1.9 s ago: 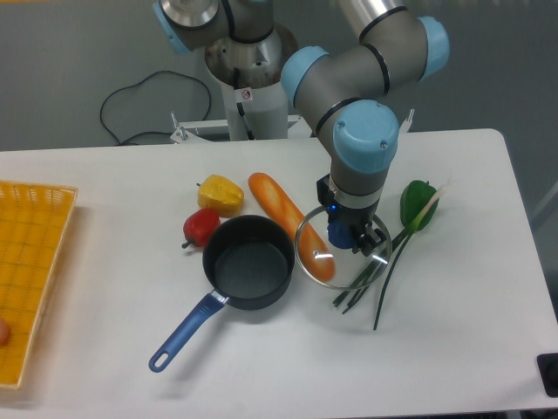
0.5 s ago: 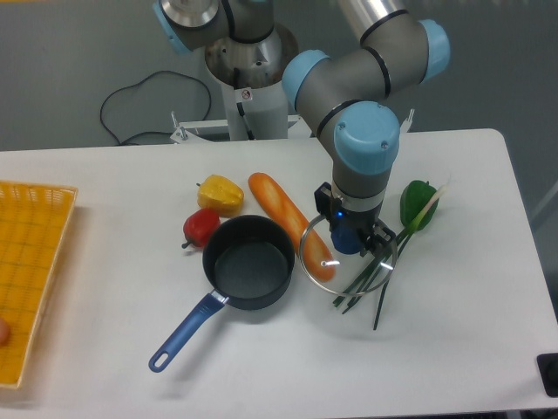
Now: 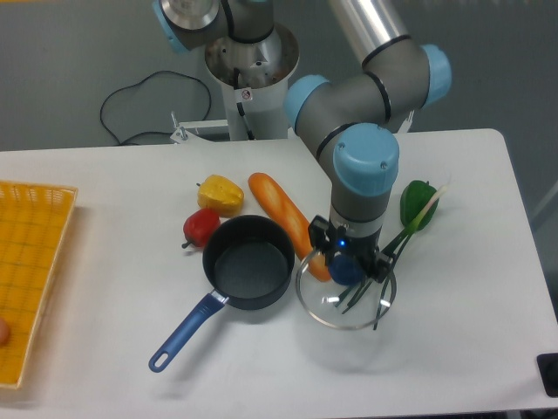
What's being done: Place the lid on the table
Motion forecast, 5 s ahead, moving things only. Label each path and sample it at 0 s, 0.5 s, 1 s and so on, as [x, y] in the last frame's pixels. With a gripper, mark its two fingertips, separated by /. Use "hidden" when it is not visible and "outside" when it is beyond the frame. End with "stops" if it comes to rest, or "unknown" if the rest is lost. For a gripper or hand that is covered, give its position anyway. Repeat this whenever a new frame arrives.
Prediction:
glass lid with blue knob: [345, 286] [338, 316] [336, 327] [332, 333] [326, 334] [318, 336] [313, 335] [309, 334] [308, 334] [305, 334] [310, 336]
gripper: [361, 282]/[330, 266] [357, 310]/[324, 294] [355, 319]/[322, 304] [348, 326]/[315, 311] [345, 327]/[313, 311] [337, 329]/[306, 314] [331, 327]/[300, 311] [327, 326]/[297, 311] stops

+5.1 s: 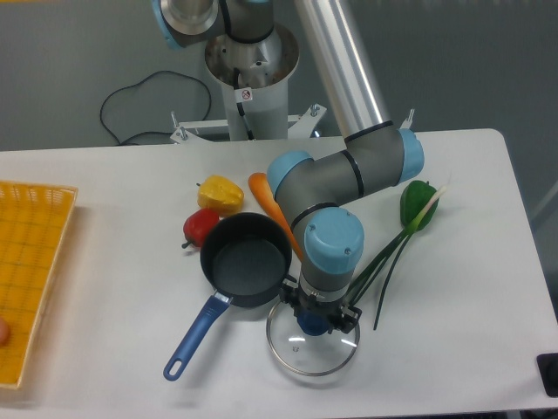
glass lid with blue knob: [313, 336] [322, 337] [324, 340] [325, 344] [323, 346] [322, 349] [320, 353] [316, 355] stops
gripper: [328, 329]/[298, 314] [340, 329]/[309, 315] [341, 332]/[310, 317] [343, 336]/[311, 323] [341, 336]/[308, 325] [340, 337]/[307, 328] [336, 342]/[303, 333] [334, 344]/[301, 335] [331, 344]/[298, 335] stops

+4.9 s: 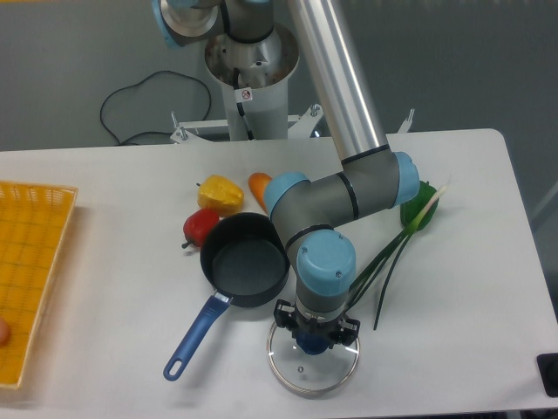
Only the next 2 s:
gripper: [330, 344]/[296, 334] [330, 344]/[296, 334] [330, 344]/[296, 334] [337, 344]/[290, 330] [342, 343]/[297, 323]

